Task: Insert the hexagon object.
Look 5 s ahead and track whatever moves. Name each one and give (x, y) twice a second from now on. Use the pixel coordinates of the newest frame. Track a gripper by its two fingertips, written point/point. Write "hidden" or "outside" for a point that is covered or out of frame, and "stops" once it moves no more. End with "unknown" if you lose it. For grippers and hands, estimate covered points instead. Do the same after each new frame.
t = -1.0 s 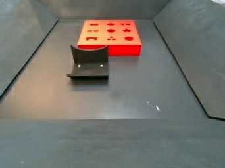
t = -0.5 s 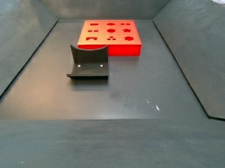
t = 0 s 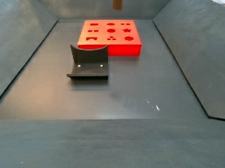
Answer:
brown hexagonal peg: (117, 2) (121, 13) (122, 15) (127, 19) (132, 24) (132, 24) (130, 24) (130, 25) (132, 25) (133, 26) (133, 29)
robot gripper: outside (114, 6)/(127, 5) (116, 10)/(128, 8) (121, 15)/(131, 13) (127, 20)/(136, 18) (127, 20)/(136, 18) (125, 21)/(134, 19) (125, 22)/(134, 19) (127, 23)/(136, 20) (129, 24)/(137, 21) (129, 28)/(137, 25)

